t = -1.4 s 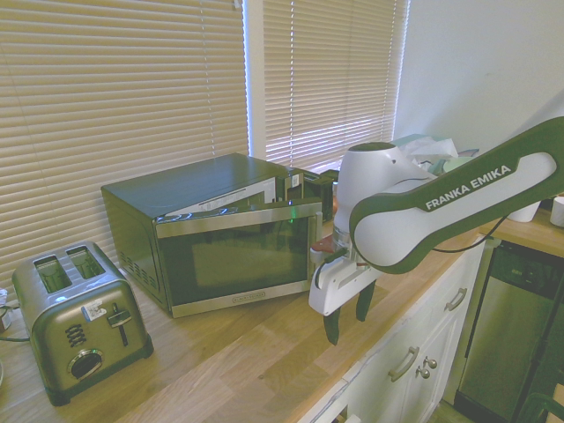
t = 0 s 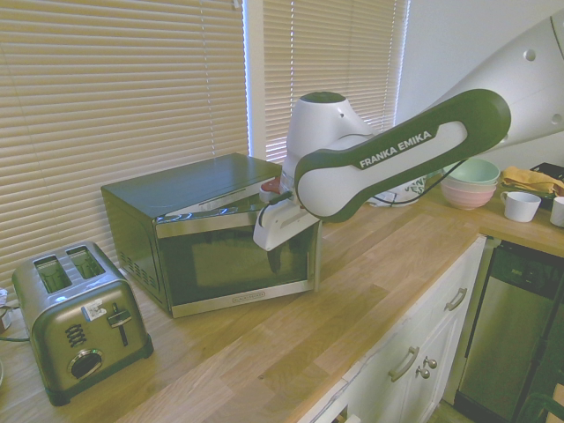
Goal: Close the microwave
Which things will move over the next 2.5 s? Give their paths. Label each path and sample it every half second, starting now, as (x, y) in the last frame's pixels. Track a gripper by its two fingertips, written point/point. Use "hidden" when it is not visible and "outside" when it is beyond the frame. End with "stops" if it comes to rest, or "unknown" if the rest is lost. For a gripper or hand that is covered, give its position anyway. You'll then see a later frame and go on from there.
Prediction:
black microwave door: (241, 258) (237, 253) (228, 247) stops
robot gripper: (276, 272)/(307, 256) (257, 250)/(288, 235) (239, 227)/(270, 213) (252, 247)/(282, 231) (265, 266)/(294, 248) (273, 279)/(302, 260)

